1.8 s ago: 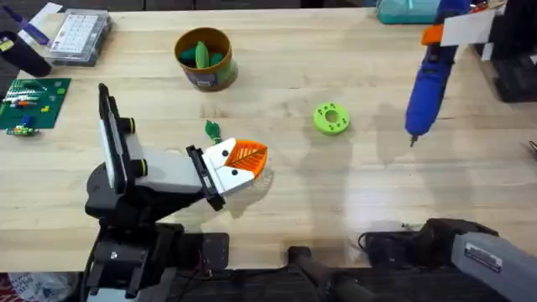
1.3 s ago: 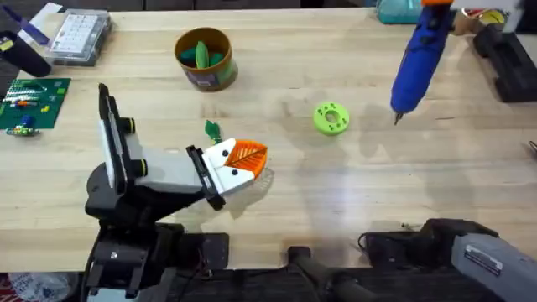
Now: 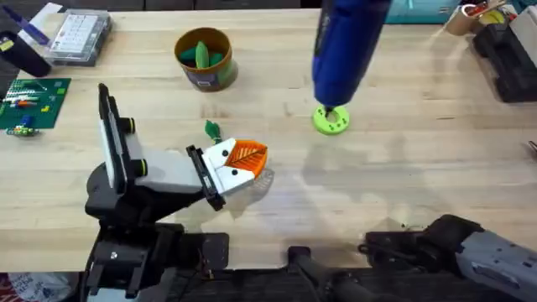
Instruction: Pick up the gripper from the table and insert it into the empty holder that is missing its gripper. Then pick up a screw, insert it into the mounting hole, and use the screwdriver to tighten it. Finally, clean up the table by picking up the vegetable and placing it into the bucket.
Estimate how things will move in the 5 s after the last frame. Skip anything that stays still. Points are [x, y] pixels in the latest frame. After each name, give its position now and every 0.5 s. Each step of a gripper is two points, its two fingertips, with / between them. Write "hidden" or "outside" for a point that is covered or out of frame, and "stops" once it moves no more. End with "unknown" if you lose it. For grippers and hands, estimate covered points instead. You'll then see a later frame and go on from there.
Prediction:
blue electric screwdriver: [355, 15] [295, 16] [247, 21] [216, 33] [186, 45] [180, 52] [183, 60] [186, 65] [183, 65] [183, 67] [185, 70]
right gripper: outside outside outside outside [136, 30]/[138, 3] [142, 46]/[144, 18] [152, 67]/[153, 37] [158, 74]/[159, 44] [156, 75]/[157, 45] [157, 78]/[157, 47] [158, 80]/[159, 50]

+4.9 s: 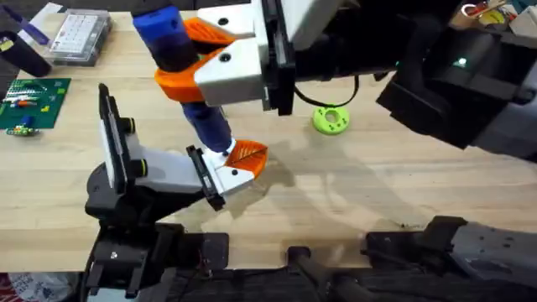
blue electric screwdriver: [185, 70] [185, 71] [185, 71] [186, 75] [190, 78] [192, 82] [197, 86] [202, 89] [207, 90] [208, 85] [210, 79]
right gripper: [158, 80]/[159, 49] [158, 81]/[159, 50] [159, 81]/[159, 50] [160, 85]/[162, 55] [164, 89]/[165, 59] [167, 92]/[169, 62] [174, 97]/[176, 66] [180, 101]/[182, 70] [185, 102]/[188, 71] [185, 87]/[189, 60] [185, 72]/[190, 48]

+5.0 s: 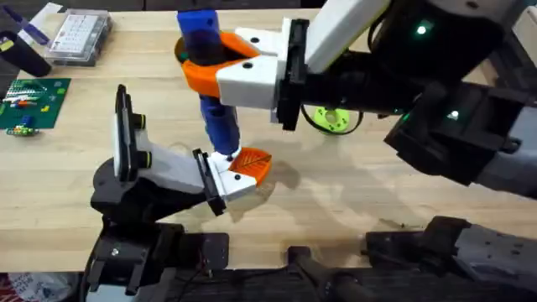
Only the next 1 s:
blue electric screwdriver: [210, 79] [203, 71] [190, 50]
right gripper: [185, 72]/[190, 48] [173, 64]/[177, 38] [148, 35]/[151, 7]

